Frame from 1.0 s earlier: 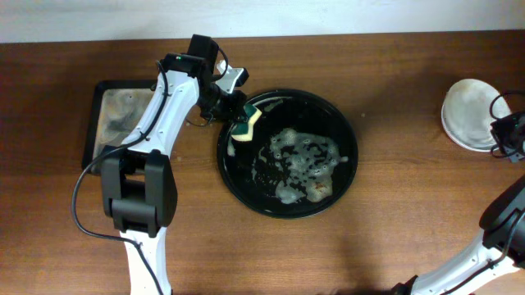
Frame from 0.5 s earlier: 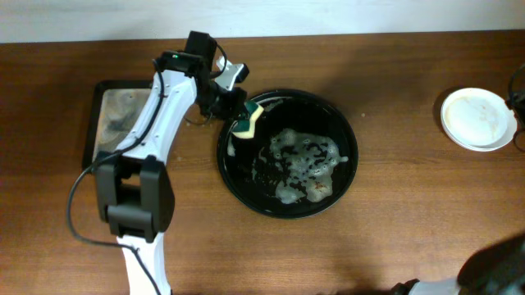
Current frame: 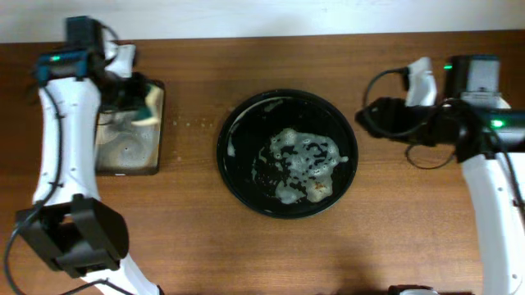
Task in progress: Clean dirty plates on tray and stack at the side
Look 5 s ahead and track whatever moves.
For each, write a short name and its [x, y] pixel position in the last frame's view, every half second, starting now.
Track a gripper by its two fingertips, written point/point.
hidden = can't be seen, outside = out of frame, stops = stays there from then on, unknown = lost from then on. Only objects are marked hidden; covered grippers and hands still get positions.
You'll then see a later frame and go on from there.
green and yellow sponge: [148, 106] [140, 122] [132, 139] hidden hidden hidden hidden hidden hidden [130, 143] [130, 143]
robot's left gripper: [141, 102]/[141, 102] [125, 136]/[126, 136] [91, 119]/[134, 114] [134, 143]/[187, 153] [142, 143]/[193, 153] [142, 143]/[194, 153] [142, 143]/[194, 153] [142, 143]/[194, 153] [140, 141]/[192, 151] [116, 154]/[168, 156] [119, 182]/[167, 180]
robot's right gripper: [355, 118]/[375, 122] [336, 126]/[357, 127] [337, 122]/[360, 123] [352, 140]/[395, 131] [351, 136]/[394, 129] [391, 164]/[445, 154] [368, 188]/[412, 179] [364, 185]/[408, 176] stops

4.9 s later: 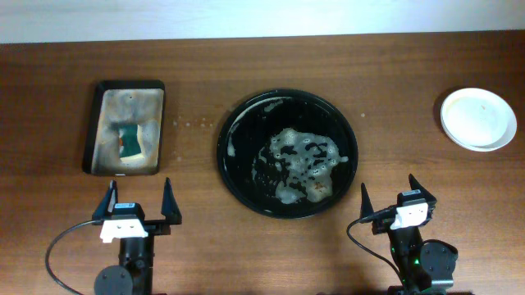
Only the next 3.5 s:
robot's left gripper: [117, 181]/[166, 179] [128, 190]/[173, 186] stops

